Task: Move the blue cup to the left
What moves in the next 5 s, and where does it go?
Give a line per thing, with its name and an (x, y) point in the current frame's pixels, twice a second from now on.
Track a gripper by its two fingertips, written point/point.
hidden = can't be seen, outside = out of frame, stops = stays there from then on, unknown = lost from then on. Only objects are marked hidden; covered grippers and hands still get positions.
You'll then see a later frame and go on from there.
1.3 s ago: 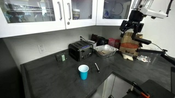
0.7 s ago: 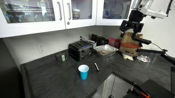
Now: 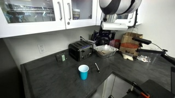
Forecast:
blue plastic cup: (84, 72) (84, 72) (84, 72) (84, 72) (83, 71) (83, 71) (82, 72) (77, 80) (73, 87) stops
gripper: (107, 44)/(96, 44) (99, 60)/(88, 61) (93, 68)/(83, 67) (93, 69)/(84, 68) (91, 70)/(86, 69) (88, 69)/(88, 69) (87, 68)/(86, 68) (82, 77)/(82, 77) (79, 82)/(79, 82) (80, 83)/(79, 83) (81, 83)/(78, 84)

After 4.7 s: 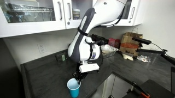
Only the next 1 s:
gripper: (80, 83)/(79, 83) (82, 83)/(77, 85) (82, 79)/(73, 82)

